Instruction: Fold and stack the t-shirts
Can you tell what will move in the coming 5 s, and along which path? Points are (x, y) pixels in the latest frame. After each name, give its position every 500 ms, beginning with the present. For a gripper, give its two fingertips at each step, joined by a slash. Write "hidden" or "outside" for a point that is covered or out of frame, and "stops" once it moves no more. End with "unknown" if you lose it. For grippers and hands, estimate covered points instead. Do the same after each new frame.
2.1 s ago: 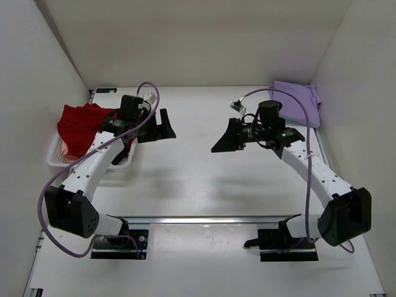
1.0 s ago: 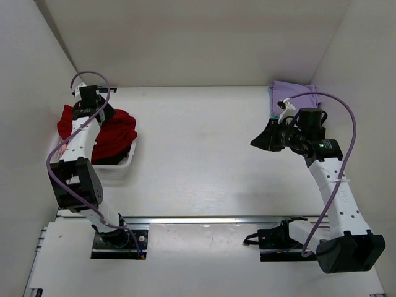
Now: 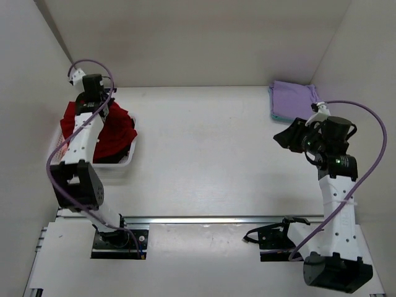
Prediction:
red t-shirt: (98, 130) (194, 66) (209, 149) (210, 153) (212, 153) (215, 150) (212, 141) (206, 140) (208, 142) (209, 140) (212, 137)
robot's left gripper: (105, 101)/(105, 101) (168, 15)/(168, 15) (158, 156)/(166, 141) (177, 179)/(187, 173) (169, 187)/(185, 180) (176, 174)/(176, 174) (172, 118)/(180, 115) (163, 146)/(167, 143) (174, 167)/(185, 159) (184, 174)/(184, 174) (169, 135)/(170, 134)
robot's right gripper: (274, 136)/(280, 138) (274, 140)/(281, 141) (263, 144)/(273, 146) (257, 157)/(268, 160) (262, 135)/(272, 139) (265, 148)/(267, 148) (218, 182)/(222, 181) (239, 165)/(246, 167) (254, 152)/(266, 155) (260, 147)/(262, 147) (272, 163)/(274, 164)

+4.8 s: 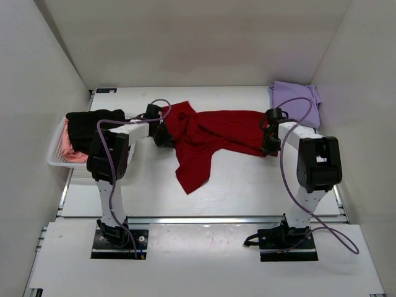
red t-shirt: (210, 137) (216, 137) (218, 137) (218, 137) (220, 126) (217, 116) (214, 116) (211, 93) (203, 112) (208, 139) (210, 147)
robot's left gripper: (173, 146)/(173, 146) (170, 132)/(171, 132) (177, 169)/(187, 165) (184, 171)/(184, 171) (174, 110)/(174, 110) (136, 68)/(136, 68) (147, 62)/(147, 62) (141, 37)/(141, 37) (151, 124)/(151, 124) (156, 174)/(156, 174) (155, 164)/(155, 164)
robot's right gripper: (266, 153)/(268, 153) (275, 170)/(277, 170) (274, 170)/(275, 170) (276, 169)/(278, 170) (284, 138)/(286, 138) (304, 109)/(306, 110) (293, 88)/(294, 89) (284, 50)/(285, 50) (276, 133)/(278, 134) (271, 180)/(273, 180) (273, 178)/(274, 179)

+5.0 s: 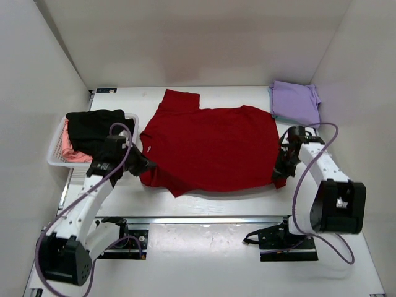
red t-shirt: (210, 146) (209, 139) (209, 138) (209, 138) (207, 144) (204, 161) (204, 166) stops
robot's left gripper: (155, 164)/(155, 164) (152, 142)/(152, 142) (144, 139)/(157, 126) (157, 160)/(171, 150) (154, 168)/(169, 158) (146, 197)/(163, 189) (160, 138)/(175, 131) (160, 119)/(168, 116) (156, 127)/(162, 126) (160, 127)/(160, 127) (160, 127)/(160, 127)
robot's right gripper: (273, 178)/(274, 178) (269, 155)/(271, 155) (266, 143)/(274, 145) (261, 159)/(266, 160) (257, 168)/(262, 169) (262, 195)/(267, 196) (268, 160)/(274, 163) (266, 146)/(272, 149) (269, 136)/(277, 139) (264, 134)/(274, 138) (264, 137)/(266, 138)

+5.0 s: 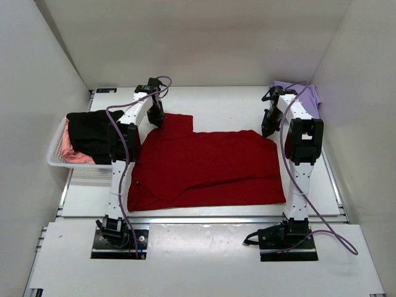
red t-shirt: (204, 166) (204, 167) (204, 166) (204, 167) (204, 167) (204, 167) (205, 170) (205, 177) (205, 181) (207, 182) (210, 178)
robot's left gripper: (160, 127)/(160, 127) (159, 123)/(159, 123) (161, 130)/(161, 130) (160, 128)/(160, 128) (161, 130)/(161, 130) (162, 131)/(162, 131) (158, 137)/(158, 137) (154, 154)/(154, 154) (151, 162)/(151, 162) (144, 171)/(148, 170) (152, 178)/(156, 176)
robot's right gripper: (264, 138)/(265, 138) (273, 135)/(278, 138) (264, 140)/(266, 140) (269, 148)/(276, 151) (265, 133)/(274, 136) (266, 138)/(267, 139) (272, 137)/(273, 137) (268, 156)/(270, 157) (272, 163)/(274, 164) (279, 168)/(285, 170) (275, 163)/(277, 163)

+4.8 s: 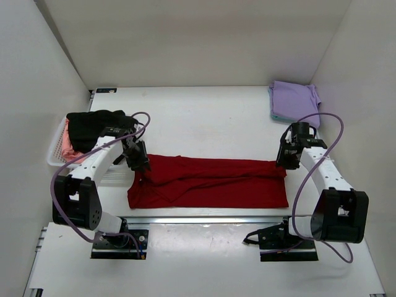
red t-shirt: (207, 183) (214, 172) (213, 162) (207, 157) (207, 155) (207, 155) (206, 152) stops
robot's left gripper: (146, 171)/(151, 169) (162, 180)/(164, 179) (187, 124)/(187, 124) (193, 112)/(193, 112) (199, 104)/(199, 104) (189, 121)/(189, 121) (195, 121)/(195, 121) (185, 132)/(186, 132) (177, 153)/(182, 151) (185, 203)/(191, 199) (194, 207)/(202, 205)
robot's right gripper: (277, 165)/(283, 167) (269, 170)/(271, 170) (252, 179)/(253, 179) (225, 190)/(227, 191) (210, 203)/(211, 203) (235, 181)/(236, 181) (226, 195)/(228, 195) (229, 193)/(230, 193) (236, 183)/(242, 183) (239, 199)/(248, 200) (234, 201)/(242, 202)

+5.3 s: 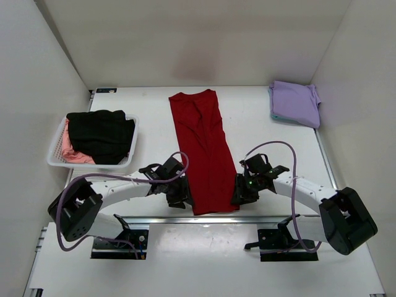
red t-shirt: (206, 152) (206, 152) (203, 163) (202, 147) (201, 142) (201, 141) (201, 141) (199, 151) (197, 164) (198, 149) (197, 146)
robot's left gripper: (186, 207)/(194, 204) (199, 206)/(199, 206) (184, 218)/(184, 218) (180, 175)/(180, 175) (176, 138)/(180, 135) (174, 175)/(181, 171) (183, 174)/(187, 172) (180, 181)/(180, 181) (175, 205)/(175, 205) (175, 136)/(176, 136) (163, 124)/(173, 110)
robot's right gripper: (232, 202)/(238, 203) (233, 204)/(236, 205) (230, 221)/(232, 221) (226, 174)/(228, 174) (221, 128)/(229, 129) (237, 166)/(246, 170) (224, 176)/(230, 178) (225, 177)/(226, 177) (230, 208)/(232, 208) (221, 129)/(223, 130) (218, 118)/(229, 121)

